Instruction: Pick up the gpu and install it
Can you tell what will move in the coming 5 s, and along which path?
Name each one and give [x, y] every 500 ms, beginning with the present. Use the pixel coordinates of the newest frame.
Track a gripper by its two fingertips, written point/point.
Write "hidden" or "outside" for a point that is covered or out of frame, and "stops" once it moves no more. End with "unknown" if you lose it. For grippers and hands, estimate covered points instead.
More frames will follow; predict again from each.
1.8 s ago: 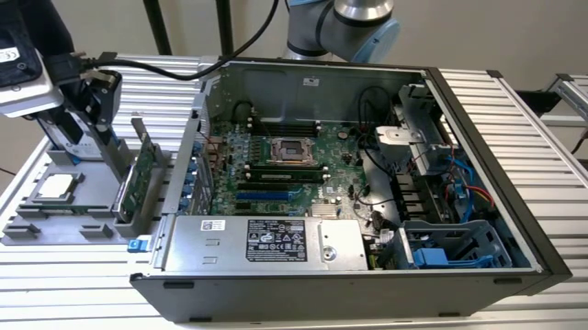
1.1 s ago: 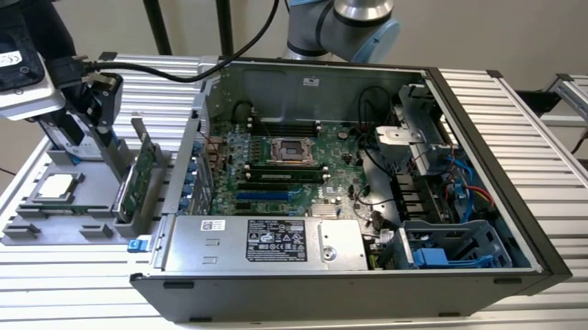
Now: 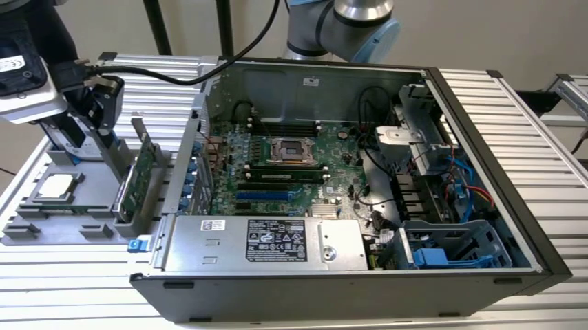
gripper: [97, 145]/[97, 145] [97, 146]/[97, 146] [98, 147]/[98, 147] [98, 147]/[98, 147] [99, 148]/[99, 148] [101, 151]/[101, 151] [103, 153]/[103, 153] [104, 155]/[104, 155] [106, 157]/[106, 157] stops

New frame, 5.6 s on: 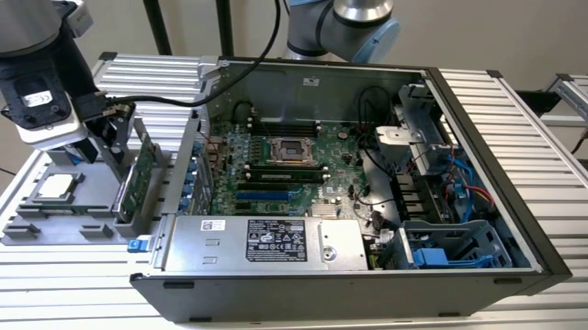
gripper: [109, 161]/[109, 161] [109, 162]/[109, 162] [110, 163]/[110, 163] [111, 164]/[111, 164] [111, 165]/[111, 165] [112, 166]/[112, 166] [113, 167]/[113, 167] [114, 168]/[114, 168] stops

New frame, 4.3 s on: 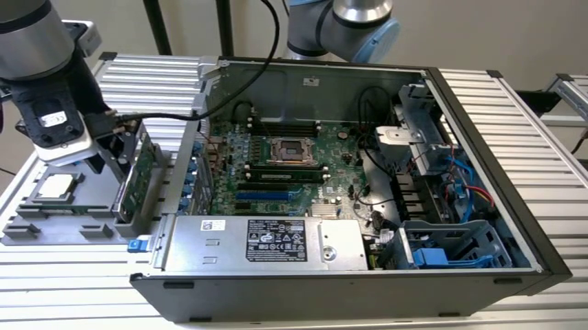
gripper: [115, 171]/[115, 171] [116, 172]/[116, 172] [117, 173]/[117, 173] [117, 174]/[117, 174] [119, 176]/[119, 176] [121, 178]/[121, 178] [123, 179]/[123, 179] [125, 179]/[125, 179] stops

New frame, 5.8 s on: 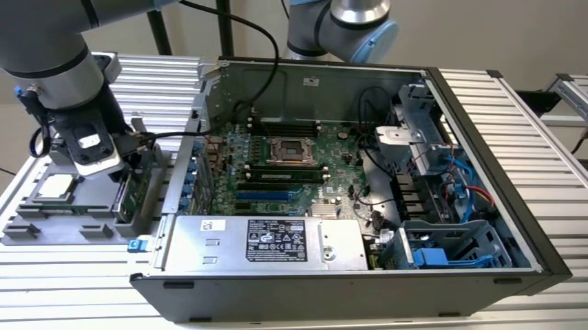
gripper: [131, 179]/[131, 179] [132, 180]/[132, 180] [132, 180]/[132, 180] [132, 180]/[132, 180] [157, 176]/[102, 175] [157, 176]/[102, 175] [132, 180]/[132, 180] stops

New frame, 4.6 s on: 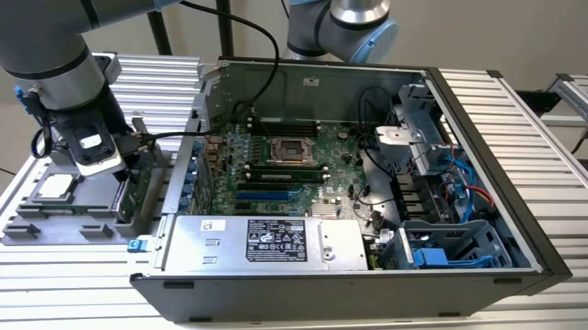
green graphics card: [136, 177] [134, 174] [131, 170] [129, 167] [128, 163] [126, 161] [126, 160] stops
gripper: [132, 180]/[132, 180] [130, 176]/[130, 176] [128, 172]/[128, 172] [126, 168]/[126, 168] [124, 164]/[124, 164] [122, 161]/[122, 161] stops

